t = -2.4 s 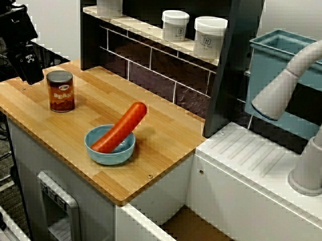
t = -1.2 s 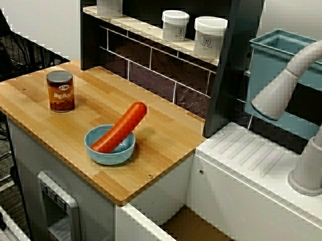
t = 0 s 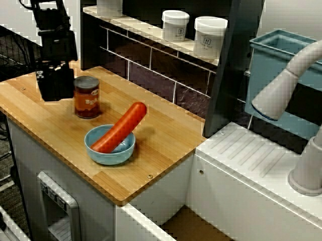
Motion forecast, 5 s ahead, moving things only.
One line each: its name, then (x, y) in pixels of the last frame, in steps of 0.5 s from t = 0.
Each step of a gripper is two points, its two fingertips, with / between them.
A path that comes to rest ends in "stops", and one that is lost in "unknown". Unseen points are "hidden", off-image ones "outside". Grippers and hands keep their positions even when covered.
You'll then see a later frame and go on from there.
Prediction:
can of beans: (87, 97) (93, 98) (99, 99) (101, 99) (101, 99) (107, 104) (110, 106) (113, 108) (116, 109) stops
black robot gripper: (51, 100)/(66, 97) (56, 90)/(70, 87) (61, 80)/(74, 77) (70, 80)/(82, 75) (78, 92)/(88, 85) (85, 110)/(94, 102) (79, 112)/(86, 104) (71, 109)/(74, 103) (63, 107)/(61, 101) (72, 109)/(64, 102) (93, 114)/(76, 106)

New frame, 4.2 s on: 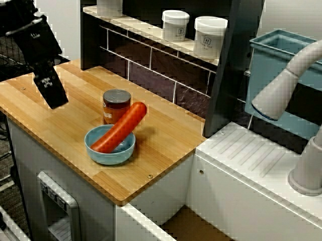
red toy sausage: (120, 129) (120, 129) (120, 129) (120, 129) (120, 129) (120, 129) (120, 128) (111, 116) (95, 93) (75, 70) (52, 53)
black robot gripper: (60, 105)/(56, 100) (81, 111)/(69, 104) (102, 116)/(81, 108) (115, 116)/(91, 109) (119, 124)/(95, 116) (128, 139)/(102, 130) (128, 142)/(107, 132) (119, 129)/(100, 120) (105, 103)/(85, 95) (84, 79)/(65, 73) (60, 60)/(43, 56)

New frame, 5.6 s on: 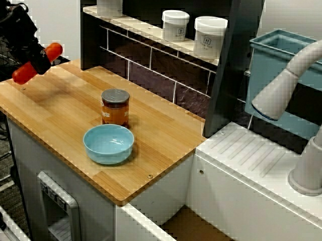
can of beans: (115, 109) (115, 109) (115, 109) (115, 109) (115, 109) (115, 109) (115, 109) (118, 110) (126, 114) (137, 122) (141, 127)
red toy sausage: (38, 64) (53, 74) (65, 84) (74, 93) stops
black robot gripper: (44, 71)/(29, 66) (57, 79)/(41, 73) (58, 77)/(42, 73) (59, 73)/(45, 71) (60, 74)/(59, 71) (62, 87)/(78, 82) (69, 102)/(86, 96) (86, 112)/(100, 105) (105, 118)/(116, 109) (116, 124)/(127, 113) (117, 123)/(127, 112)

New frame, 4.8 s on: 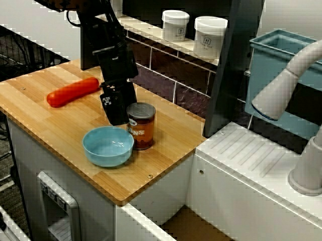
light blue bowl: (108, 147) (108, 147) (108, 147) (108, 147) (108, 147) (100, 131) (91, 115) (80, 78) (68, 27) (69, 35) (72, 57)
black robot gripper: (120, 124)/(130, 112) (113, 123)/(121, 111) (100, 123)/(105, 110) (94, 134)/(98, 120) (99, 139)/(100, 124) (95, 125)/(94, 113) (91, 111)/(89, 103) (80, 74)/(77, 69) (65, 21)/(62, 17) (66, 32)/(62, 27) (70, 54)/(66, 48)

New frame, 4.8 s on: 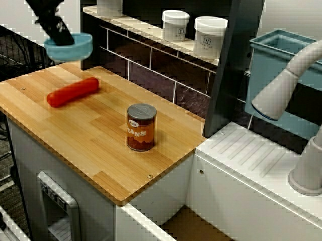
light blue bowl: (68, 47) (78, 71) (87, 92) (91, 105) (90, 111) stops
black robot gripper: (66, 45)/(62, 39) (76, 69)/(72, 63) (84, 88)/(80, 83) (88, 100)/(83, 94) (87, 99)/(77, 92) (81, 86)/(68, 80) (75, 79)/(60, 73) (75, 82)/(59, 76) (75, 93)/(60, 86) (75, 102)/(61, 94) (73, 102)/(61, 94)

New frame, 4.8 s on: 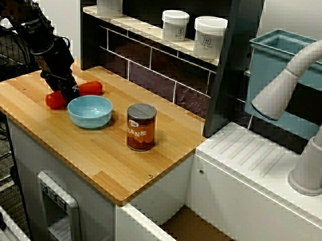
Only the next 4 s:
red toy sausage: (73, 95) (72, 92) (71, 90) (73, 90) (84, 99) stops
black robot gripper: (73, 103)/(62, 95) (71, 100)/(60, 93) (69, 98)/(58, 90) (69, 98)/(58, 89) (80, 107)/(69, 98) (87, 109)/(69, 97) (82, 107)/(64, 95) (73, 95)/(58, 87) (63, 82)/(49, 76)

